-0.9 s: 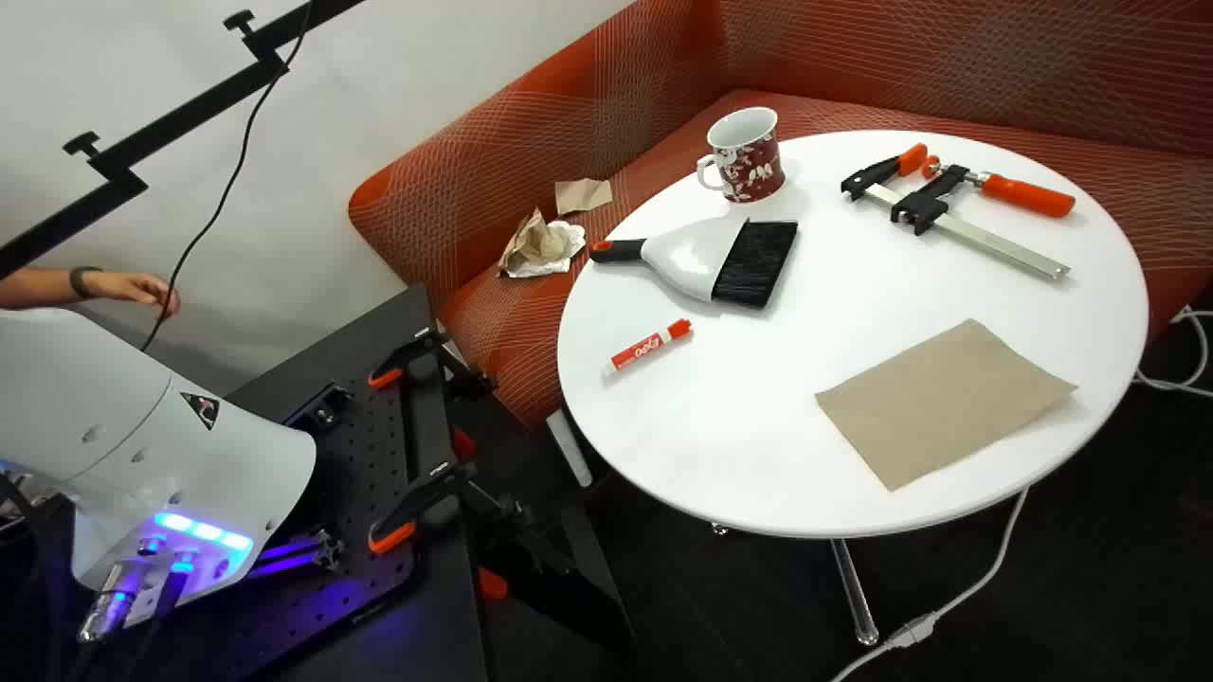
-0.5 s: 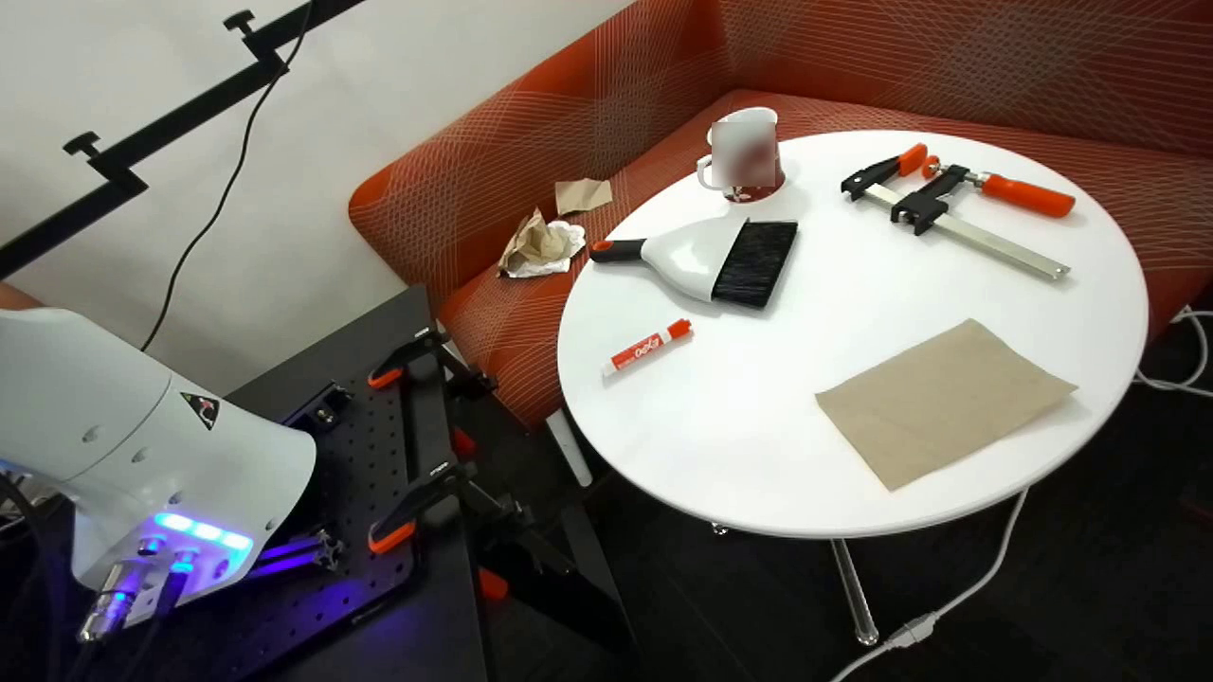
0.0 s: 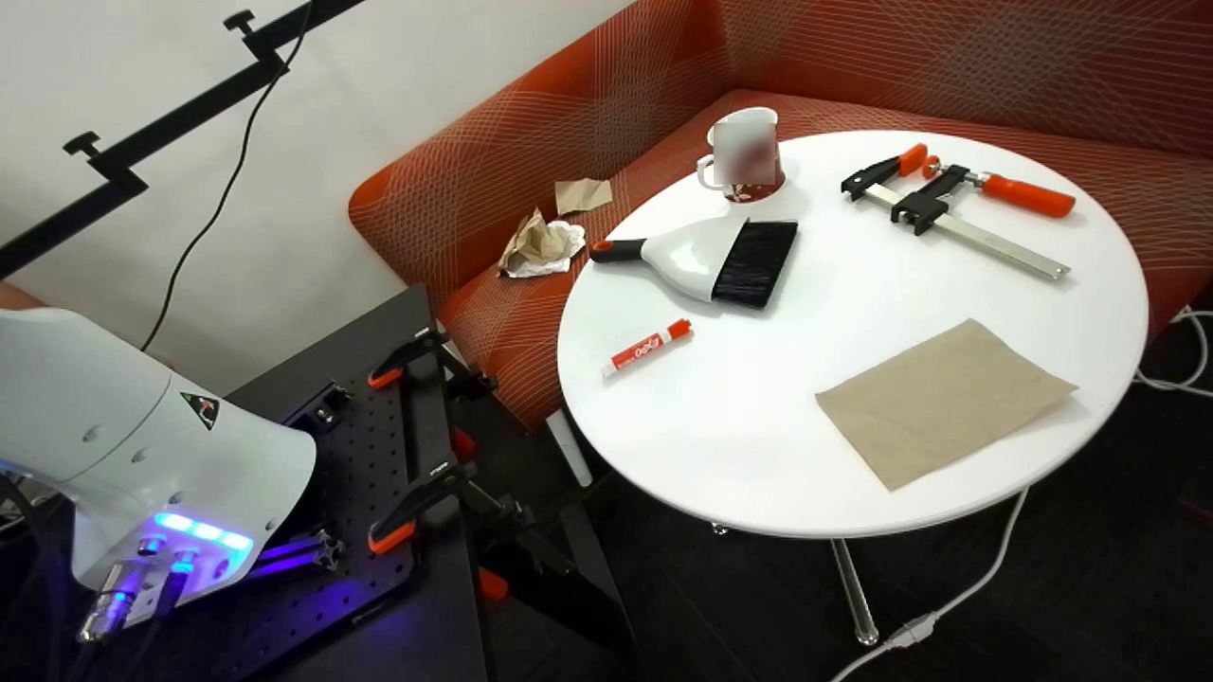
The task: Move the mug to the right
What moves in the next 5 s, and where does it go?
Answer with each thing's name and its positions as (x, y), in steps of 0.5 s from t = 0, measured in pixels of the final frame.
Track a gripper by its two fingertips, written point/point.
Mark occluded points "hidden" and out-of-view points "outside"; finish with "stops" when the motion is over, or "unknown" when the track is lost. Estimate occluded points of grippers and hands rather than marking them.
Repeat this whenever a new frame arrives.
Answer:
gripper: outside outside (665, 49)/(627, 36) (703, 64)/(660, 51) (703, 70)/(660, 55) (747, 95)/(704, 77) (776, 127)/(733, 107) (779, 131)/(737, 113) (789, 150)/(746, 132) (783, 163)/(758, 152) (765, 165)/(760, 163)

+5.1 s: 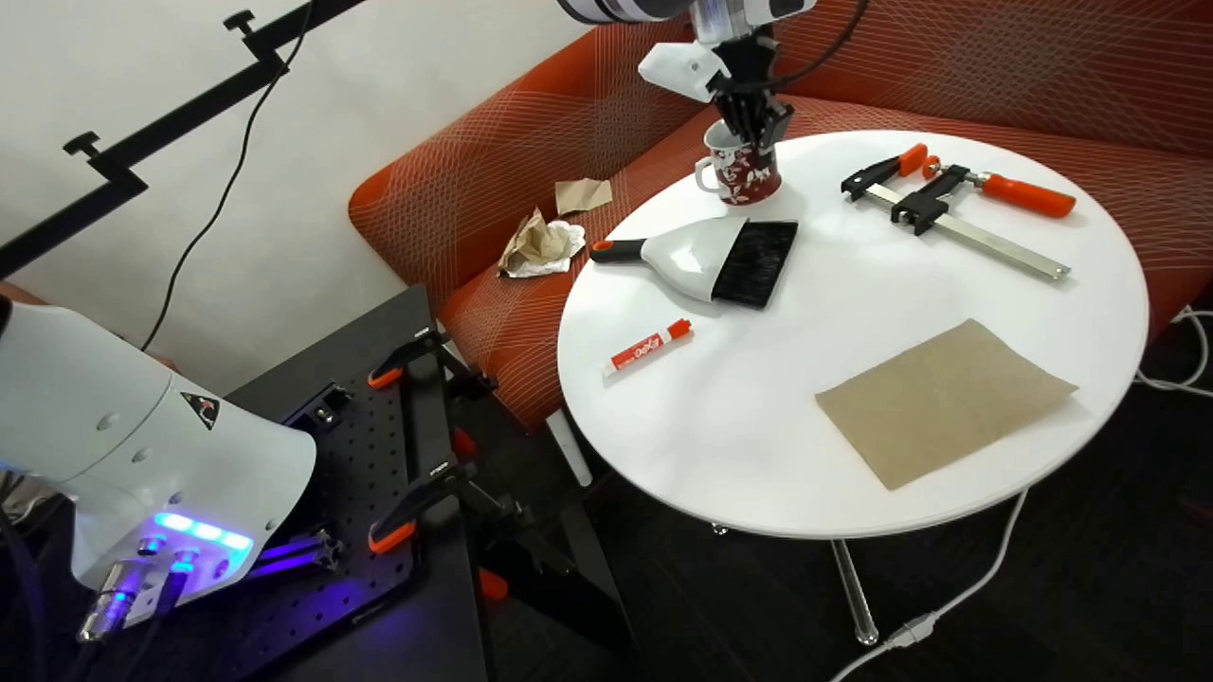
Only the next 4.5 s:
red and white patterned mug: (739, 159) (760, 137) (813, 85) (825, 133) (837, 181) (846, 222) (842, 235) (838, 246) stops
gripper: (764, 165)/(760, 163) (783, 141)/(779, 139) (836, 96)/(833, 93) (849, 145)/(848, 141) (855, 214)/(856, 209) (846, 252)/(847, 247) (837, 267)/(839, 262) (840, 269)/(842, 258) (848, 252)/(854, 209) (837, 186)/(845, 132)

